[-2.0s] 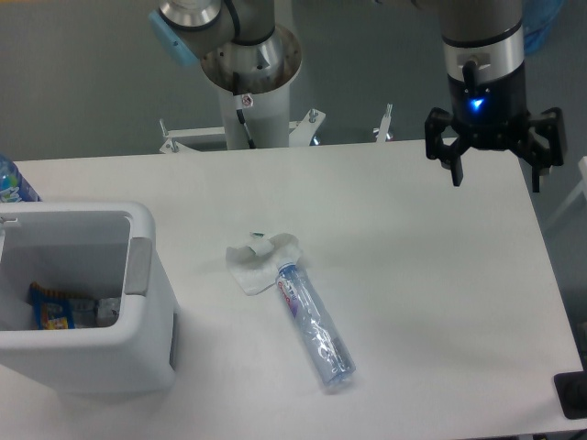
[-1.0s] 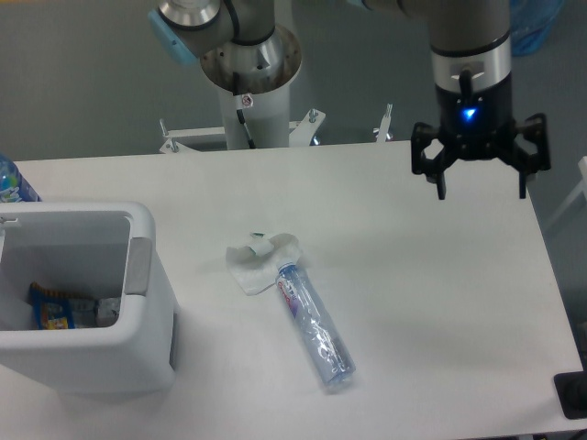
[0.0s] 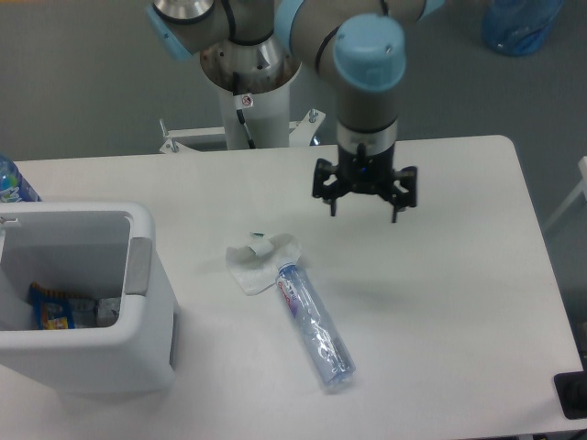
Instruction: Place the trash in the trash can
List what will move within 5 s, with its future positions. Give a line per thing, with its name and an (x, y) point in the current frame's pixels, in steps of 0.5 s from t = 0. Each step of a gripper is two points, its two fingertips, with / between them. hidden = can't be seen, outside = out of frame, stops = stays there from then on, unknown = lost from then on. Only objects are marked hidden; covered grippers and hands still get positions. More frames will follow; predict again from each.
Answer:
crumpled white wrapper: (261, 262) (261, 262) (261, 262) (261, 262) (260, 254) (261, 248) (266, 244) (271, 246) (299, 242) (287, 235) (215, 227)
gripper: (393, 216)/(337, 211) (344, 234)/(296, 225) (324, 241)/(278, 232) (316, 246)/(271, 237) (302, 245)/(285, 242) (299, 243)/(296, 242) (311, 231)/(309, 230) (320, 248)/(317, 247) (363, 233)/(359, 232) (377, 233)/(373, 232) (299, 211)/(295, 210)

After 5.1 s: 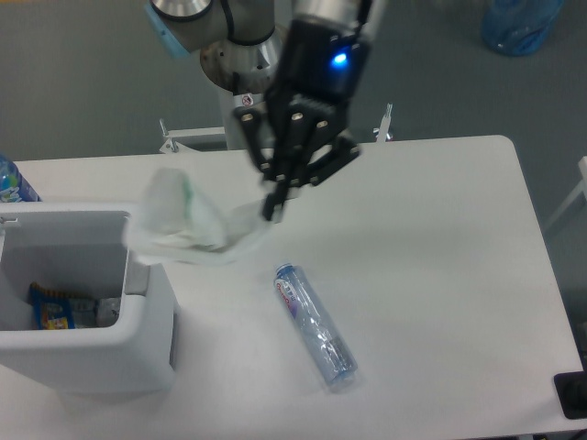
crumpled white wrapper: (190, 225) (78, 245) (35, 256) (55, 286) (81, 308) stops
gripper: (273, 215)/(269, 214) (147, 246)/(143, 244) (97, 268)/(91, 266) (97, 271)/(73, 260) (123, 273)/(53, 241) (256, 274)/(186, 262) (378, 274)/(309, 276) (426, 312)/(361, 317) (415, 353)/(357, 357) (385, 369)/(332, 376) (373, 365)/(322, 374)

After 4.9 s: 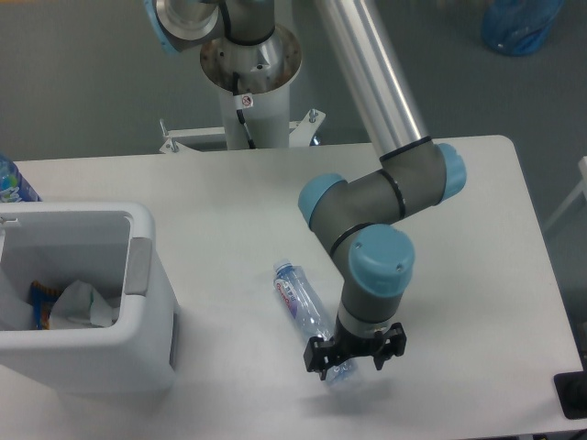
clear plastic bottle: (316, 327) (316, 327) (316, 324) (319, 320) (320, 318) (325, 316) (331, 313) (330, 308) (290, 289) (193, 281) (127, 291)
gripper: (375, 367)/(323, 376) (362, 364)/(312, 372) (361, 361)/(313, 370) (353, 363)/(319, 370) (350, 363)/(321, 368) (354, 363)/(324, 368) (365, 363)/(331, 368) (385, 360)/(344, 366) (343, 330)/(294, 328) (228, 323)/(174, 317) (124, 333)/(65, 322)

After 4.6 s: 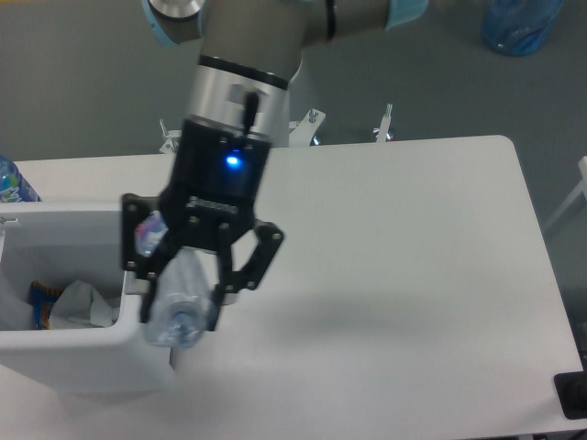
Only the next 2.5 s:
clear plastic bottle: (172, 280) (115, 295) (58, 309) (51, 316) (73, 313) (87, 312)
gripper: (205, 319)/(150, 312) (106, 342)/(47, 330) (57, 362)/outside (72, 356)/outside (176, 338)/(81, 327) (337, 305)/(252, 318)

